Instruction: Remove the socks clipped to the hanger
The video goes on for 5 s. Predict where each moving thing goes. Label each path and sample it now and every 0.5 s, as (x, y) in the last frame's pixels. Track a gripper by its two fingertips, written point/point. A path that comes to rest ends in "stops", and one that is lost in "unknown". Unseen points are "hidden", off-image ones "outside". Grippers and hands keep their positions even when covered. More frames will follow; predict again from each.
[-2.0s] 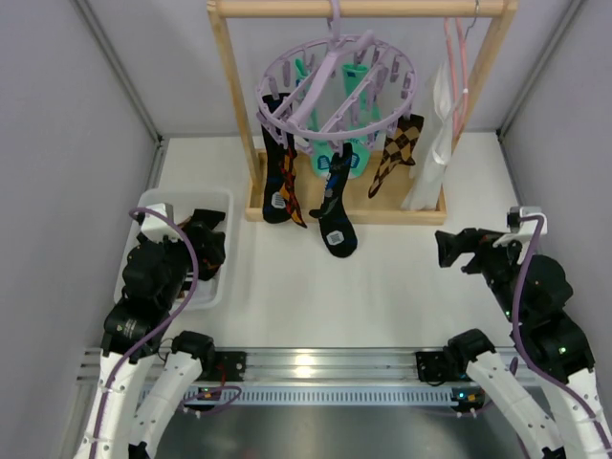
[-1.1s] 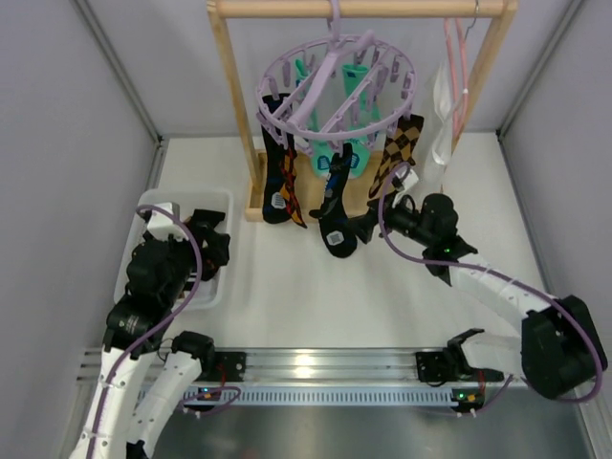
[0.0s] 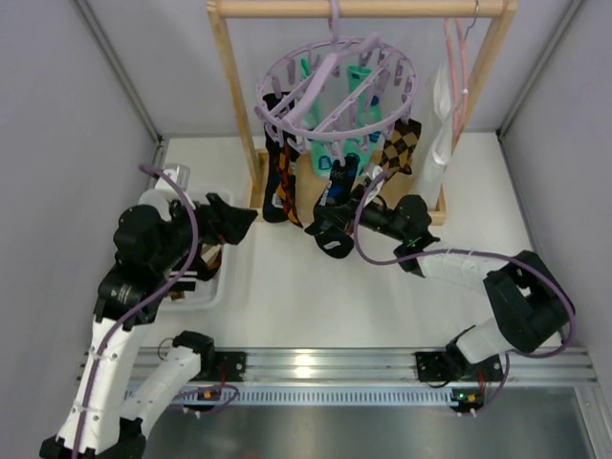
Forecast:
black sock with blue pattern: (334, 208) (339, 221) (341, 226) (343, 226) (349, 231) (358, 246) (322, 230) (217, 219) (200, 244) (189, 261) (191, 262)
red and orange argyle sock: (289, 181) (294, 186) (297, 186) (297, 183) (300, 186) (298, 186) (289, 183) (295, 167) (293, 173) stops
brown argyle sock: (397, 153) (403, 146) (402, 143) (404, 143) (406, 135) (403, 140) (398, 149) (407, 141) (407, 142) (403, 146) (399, 148)
robot's left gripper: (227, 208)/(256, 210) (320, 158)/(350, 167) (339, 148)/(373, 150) (341, 145)/(365, 147) (350, 144)/(360, 145) (333, 149)/(368, 155) (202, 170)/(244, 165) (109, 191)/(154, 173) (108, 199)/(152, 183) (124, 199)/(169, 188) (173, 208)/(215, 207)
robot's right gripper: (315, 208)/(316, 207) (321, 218)/(321, 217) (321, 223)/(321, 222) (321, 224)/(322, 223) (325, 232)/(325, 231) (338, 250)/(339, 249) (306, 225)/(306, 224) (178, 218)/(179, 217) (170, 243)/(172, 240) (189, 258)/(208, 231) (261, 244)/(287, 218)

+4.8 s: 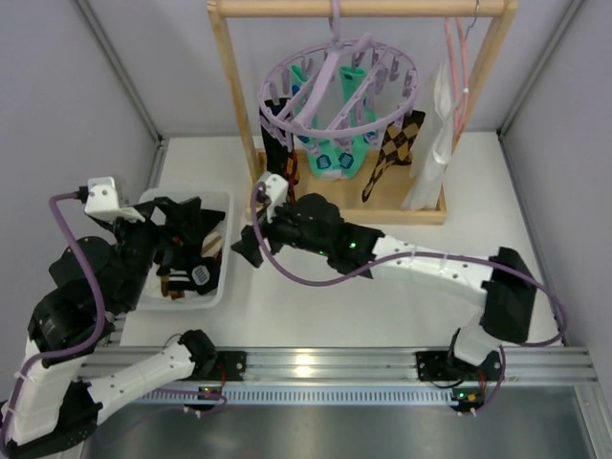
purple round clip hanger: (338, 89) (338, 89) (336, 91) (339, 89) (341, 89) (341, 88) (344, 88) (351, 87) (347, 87) (341, 90) (341, 89)
red and orange argyle sock: (291, 174) (291, 178) (294, 179) (307, 189) (325, 202) (329, 206) (329, 208) (331, 210) (350, 256) (339, 255) (251, 242)
brown argyle sock: (397, 150) (404, 143) (397, 151) (401, 146) (403, 137) (401, 127) (404, 134) (409, 130) (409, 137) (402, 127) (405, 129)
robot's left gripper: (155, 201)/(198, 198) (196, 231)/(236, 234) (192, 239)/(231, 238) (228, 187)/(267, 183) (289, 152)/(328, 149) (306, 147)/(337, 145) (312, 148)/(334, 148) (320, 147)/(326, 147) (320, 147)/(326, 147) (284, 169)/(321, 173) (157, 211)/(199, 197)
robot's right gripper: (232, 246)/(255, 216) (296, 223)/(324, 207) (292, 204)/(293, 204) (303, 230)/(304, 229) (323, 241)/(323, 241) (320, 242)/(320, 242) (318, 245)/(318, 244) (321, 252)/(322, 251) (337, 257)/(337, 256) (339, 260)/(339, 260) (268, 245)/(268, 244)

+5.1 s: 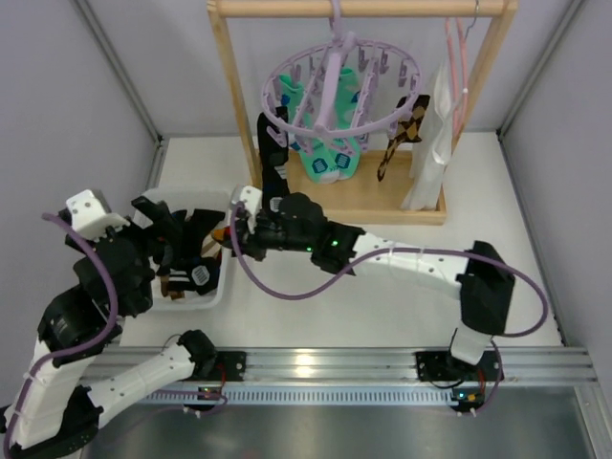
red and orange argyle sock: (227, 238) (189, 233) (201, 235) stops
black sock with grey stripes: (274, 167) (274, 167) (275, 167) (276, 167) (276, 167) (277, 167) (276, 168) (289, 181) (317, 205) (349, 226) (361, 233)
teal patterned sock: (307, 134) (307, 134) (309, 133) (309, 133) (309, 133) (309, 133) (309, 132) (309, 136) (308, 143) (291, 169) (303, 176)
teal patterned sock: (347, 127) (347, 128) (348, 128) (348, 128) (348, 128) (348, 128) (348, 128) (346, 129) (343, 131) (310, 143) (288, 156)
brown argyle sock: (405, 129) (399, 144) (402, 142) (398, 146) (401, 145) (401, 144) (401, 146) (406, 141) (411, 130) (359, 92) (331, 98)
robot's left gripper: (122, 223)/(163, 202) (118, 234)/(159, 215) (187, 224)/(226, 216) (257, 208)/(287, 204) (263, 188)/(290, 185) (262, 186)/(289, 185) (279, 187)/(279, 187) (296, 205)/(296, 205) (338, 243)/(338, 243) (365, 265)/(365, 265) (372, 262)/(372, 262)
robot's right gripper: (222, 245)/(223, 244) (183, 262)/(194, 232) (275, 264)/(294, 230) (344, 285)/(364, 251) (343, 306)/(355, 268) (338, 317)/(346, 277) (338, 317)/(345, 277) (359, 274)/(381, 245) (395, 230)/(422, 214) (369, 210)/(404, 195) (332, 178)/(368, 164)

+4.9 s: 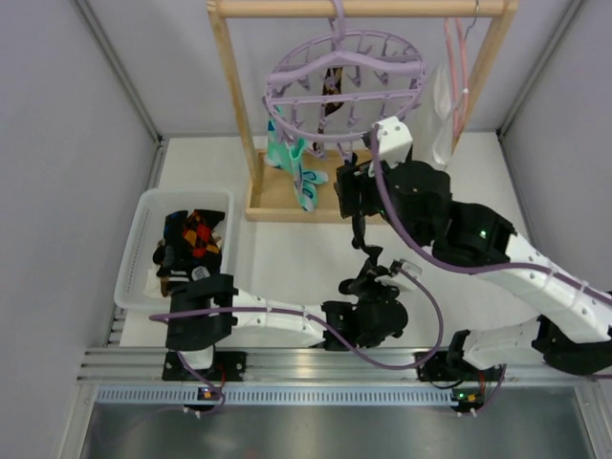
black sock with grey stripes: (361, 232) (367, 234) (369, 234) (369, 234) (357, 229) (329, 216) (335, 229) (313, 255) (234, 215) (190, 207) (192, 224)
teal patterned sock: (303, 176) (303, 176) (303, 176) (301, 174) (301, 173) (307, 174) (307, 174) (310, 177) (322, 180) stops
brown argyle sock: (330, 99) (338, 97) (338, 97) (337, 97) (333, 97) (323, 100) (325, 90) (321, 90) (309, 105) (320, 96) (316, 100)
robot's left gripper: (370, 261)/(370, 261) (378, 263)/(378, 263) (381, 263)/(381, 263) (382, 264)/(382, 264) (366, 261)/(366, 261) (315, 246)/(315, 246) (324, 266)/(324, 266) (304, 255)/(304, 255) (235, 208)/(235, 208) (179, 182)/(179, 182) (190, 210)/(190, 210)
robot's right gripper: (337, 183)/(373, 168) (329, 156)/(363, 144) (329, 155)/(358, 145) (337, 145)/(356, 140) (345, 142)/(352, 140) (357, 137)/(364, 135) (355, 135)/(362, 134) (355, 142)/(373, 140) (370, 167)/(407, 163) (389, 199)/(427, 194) (380, 221)/(415, 212)

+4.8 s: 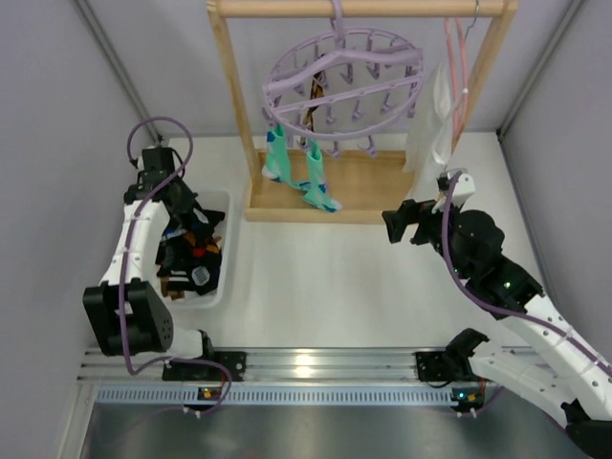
teal patterned sock: (318, 180) (319, 180) (319, 180) (319, 180) (317, 180) (313, 196) (316, 215) (320, 223) (320, 224) (320, 227) (326, 258)
brown argyle sock: (314, 99) (319, 100) (316, 102) (316, 102) (314, 102) (322, 106) (317, 108) (303, 108) stops
robot's left gripper: (188, 204)/(188, 204) (172, 216)/(196, 194) (172, 196)/(202, 181) (183, 215)/(216, 210) (189, 215)/(221, 209) (207, 163)/(234, 151) (282, 161)/(317, 160) (309, 160)/(343, 160) (321, 154)/(348, 155) (329, 146)/(337, 146) (318, 145)/(349, 146)
robot's right gripper: (385, 211)/(421, 204) (384, 224)/(419, 215) (370, 234)/(401, 219) (326, 223)/(350, 201) (320, 196)/(321, 195) (309, 202)/(310, 202) (312, 237)/(312, 236) (313, 236)/(314, 236) (313, 237)/(314, 237) (313, 240)/(314, 240) (330, 261)/(331, 260)

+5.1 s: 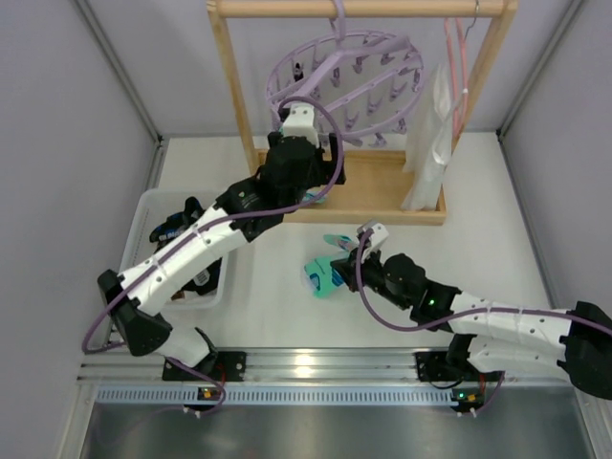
teal patterned sock: (328, 268) (283, 235) (174, 232) (183, 254) (196, 267) stops
teal patterned sock: (291, 172) (286, 172) (285, 173) (283, 173) (282, 173) (282, 173) (280, 172) (277, 170) (292, 194) (312, 218) (327, 224)
brown argyle sock: (299, 109) (296, 109) (306, 112) (306, 113) (309, 112) (311, 112) (312, 111) (310, 113) (311, 114) (287, 128) (273, 144)
robot's left gripper: (302, 156)/(341, 157) (169, 189)/(211, 174) (107, 198)/(152, 177) (126, 207)/(169, 193) (177, 213)/(216, 209) (208, 213)/(248, 211) (201, 224)/(240, 226) (196, 228)/(235, 229) (209, 219)/(246, 219) (266, 159)/(306, 153) (298, 154)/(340, 149)
robot's right gripper: (332, 261)/(332, 260) (277, 232)/(277, 231) (168, 227)/(169, 226) (186, 271)/(199, 251) (239, 258)/(258, 230) (298, 228)/(321, 206) (283, 205)/(303, 184) (285, 193)/(285, 193) (294, 220)/(295, 219) (314, 261)/(314, 261) (316, 260)/(316, 260)

